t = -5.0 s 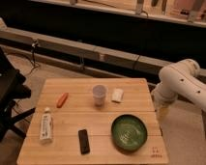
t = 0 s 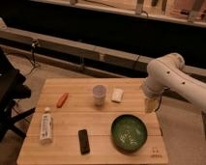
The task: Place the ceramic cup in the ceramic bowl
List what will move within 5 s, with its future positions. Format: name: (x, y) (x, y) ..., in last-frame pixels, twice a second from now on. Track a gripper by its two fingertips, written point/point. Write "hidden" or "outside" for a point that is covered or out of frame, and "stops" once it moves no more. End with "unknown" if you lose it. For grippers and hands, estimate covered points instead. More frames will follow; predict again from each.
robot's right gripper: (146, 113)/(140, 91) (144, 113)/(137, 91) (142, 112)/(134, 90) (139, 111)/(131, 90) (137, 111)/(128, 89) (134, 111)/(125, 89) (132, 110)/(123, 89) (130, 110)/(121, 89) (129, 110)/(120, 89) (127, 110)/(118, 89) (126, 111)/(117, 90)

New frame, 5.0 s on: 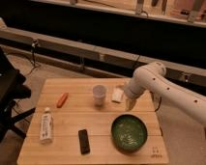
robot's right gripper: (126, 111)/(117, 90) (125, 111)/(116, 90) (124, 111)/(115, 90) (123, 111)/(114, 90) (122, 110)/(114, 90) (121, 110)/(113, 90) (120, 110)/(112, 90) (119, 110)/(112, 90) (119, 110)/(111, 90) stops

